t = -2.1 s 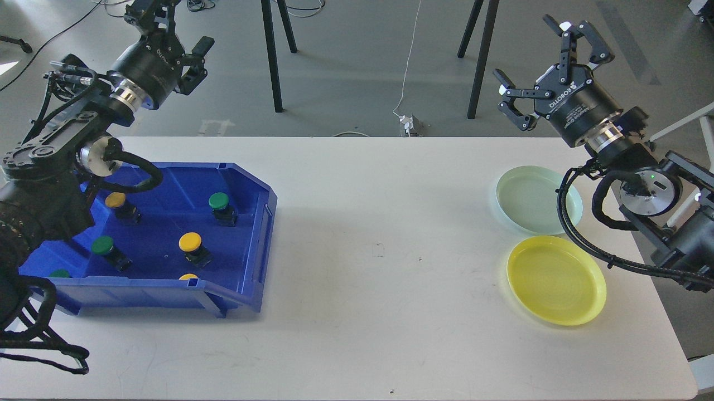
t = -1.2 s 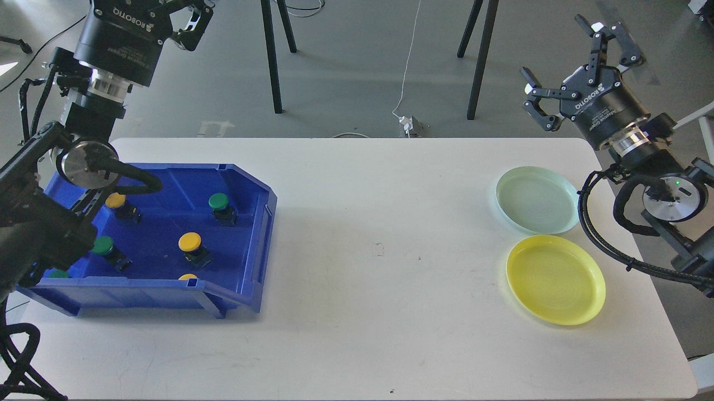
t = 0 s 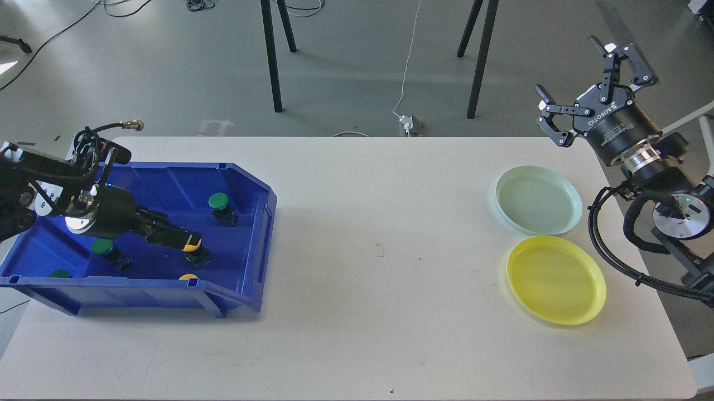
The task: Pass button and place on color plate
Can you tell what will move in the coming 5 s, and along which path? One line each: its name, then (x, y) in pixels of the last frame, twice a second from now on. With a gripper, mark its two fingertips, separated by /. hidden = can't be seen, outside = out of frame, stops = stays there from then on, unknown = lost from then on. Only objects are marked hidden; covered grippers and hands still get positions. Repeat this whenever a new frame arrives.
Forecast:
yellow push button: (194, 248) (194, 248) (194, 248) (194, 248) (195, 248) (197, 249) (196, 248) (187, 220) (216, 180) (317, 148) (355, 132)
robot's left gripper: (191, 234)/(158, 218) (198, 230)/(165, 215) (211, 243)/(179, 228) (207, 242)/(175, 228) (208, 246)/(179, 234) (205, 246)/(186, 238) (196, 246)/(191, 244) (184, 209)/(182, 209) (192, 188)/(190, 189) (312, 119)/(313, 124) (344, 124)/(345, 129)
robot's right gripper: (592, 40)/(541, 84) (595, 48)/(544, 91) (596, 48)/(545, 91) (600, 53)/(549, 95) (602, 57)/(551, 98) (604, 60)/(553, 100) (602, 64)/(552, 105) (611, 61)/(558, 101) (652, 36)/(588, 73) (605, 58)/(555, 101) (495, 86)/(460, 133)

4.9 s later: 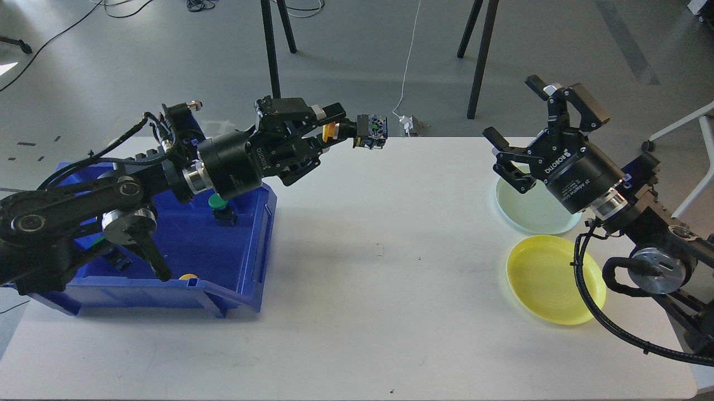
yellow push button: (355, 131) (355, 133) (355, 133) (355, 133) (355, 134) (354, 135) (362, 129) (536, 174) (588, 257) (577, 276) (561, 297)
robot's left gripper: (344, 124)/(345, 129) (344, 126)/(344, 131) (344, 126)/(344, 131) (344, 127)/(344, 132) (343, 127)/(344, 132) (343, 126)/(344, 133) (331, 105)/(337, 150) (330, 106)/(337, 151) (331, 106)/(338, 152) (325, 100)/(335, 149) (325, 101)/(335, 149)
robot's right gripper: (521, 82)/(483, 129) (420, 94)/(396, 143) (391, 106)/(374, 154) (386, 102)/(369, 150) (366, 116)/(359, 139) (362, 127)/(361, 131) (369, 124)/(369, 126) (539, 157)/(539, 159) (600, 257)/(603, 259) (585, 263)/(598, 274) (575, 237)/(589, 255)

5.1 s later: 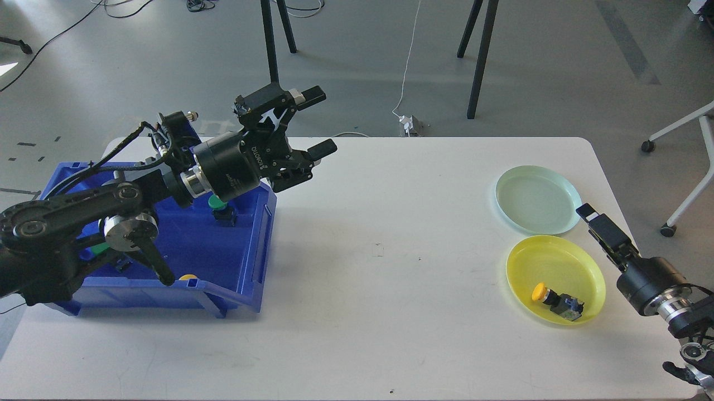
green push button: (110, 253) (110, 253) (110, 253) (110, 253) (110, 253) (110, 253) (110, 253) (111, 253) (114, 252) (128, 238) (218, 193)
robot's left gripper: (325, 101)/(334, 149) (230, 66)/(241, 113) (157, 170)/(123, 171) (118, 231)/(78, 215) (112, 245)/(70, 233) (117, 251)/(75, 240) (118, 251)/(77, 241) (122, 249)/(89, 242) (112, 248)/(103, 246) (108, 235)/(104, 234) (111, 194)/(107, 193)
robot's right gripper: (581, 216)/(593, 235) (607, 46)/(567, 91) (580, 67)/(537, 113) (580, 81)/(539, 125) (582, 88)/(541, 132) (584, 91)/(544, 135) (584, 94)/(544, 138) (586, 96)/(546, 140) (586, 103)/(547, 147) stops

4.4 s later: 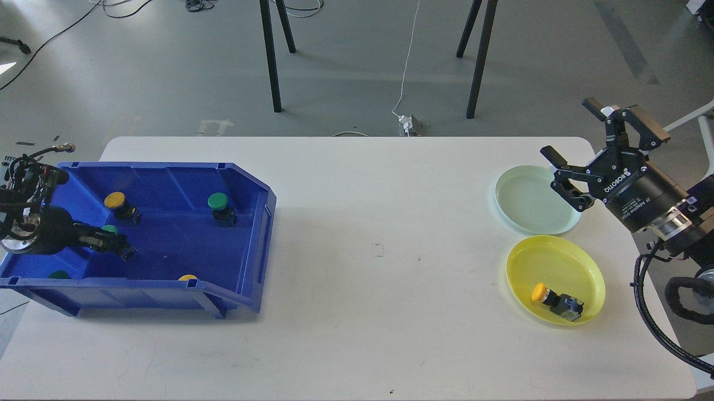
green push button: (118, 243) (208, 198) (298, 152) (355, 144) (360, 152) (359, 153) (358, 153) stops
robot's left gripper: (112, 239)/(108, 238) (107, 199)/(102, 198) (251, 130)/(248, 130) (345, 139)/(343, 141) (348, 146)/(345, 148) (346, 146)/(344, 147) (346, 147)/(343, 148) (345, 147)/(342, 149) (345, 147)/(342, 149) (345, 148)/(341, 149) (350, 143)/(331, 154)
robot's right gripper: (587, 103)/(547, 146) (587, 102)/(548, 146) (592, 101)/(552, 146) (533, 140)/(501, 183) (446, 148)/(420, 193) (417, 150)/(392, 195) (396, 146)/(374, 191) (386, 136)/(363, 181) (370, 141)/(357, 165) (363, 150)/(360, 155) (361, 152)/(360, 155)

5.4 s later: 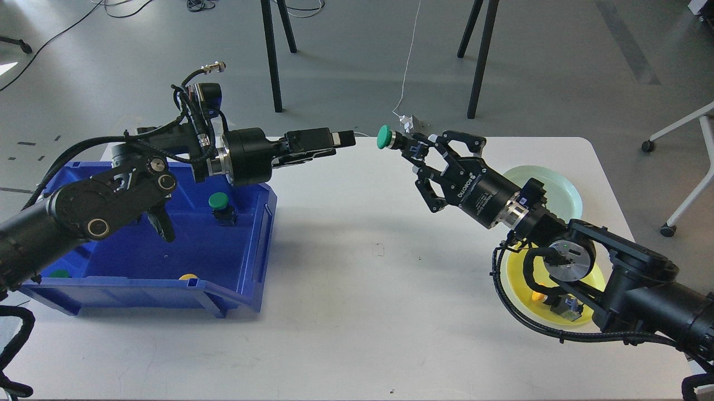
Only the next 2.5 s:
green push button: (404, 143) (591, 161) (572, 197) (553, 189) (537, 178) (537, 184)
robot's left gripper: (350, 138)/(331, 150) (348, 137)/(330, 149) (347, 133)/(330, 147) (346, 133)/(329, 146) (338, 117)/(323, 138) (246, 15)/(270, 65)
robot's right gripper: (427, 137)/(425, 139) (598, 156)/(597, 160) (582, 193)/(581, 203) (572, 173)/(566, 202) (571, 120)/(554, 159) (587, 30)/(544, 76)

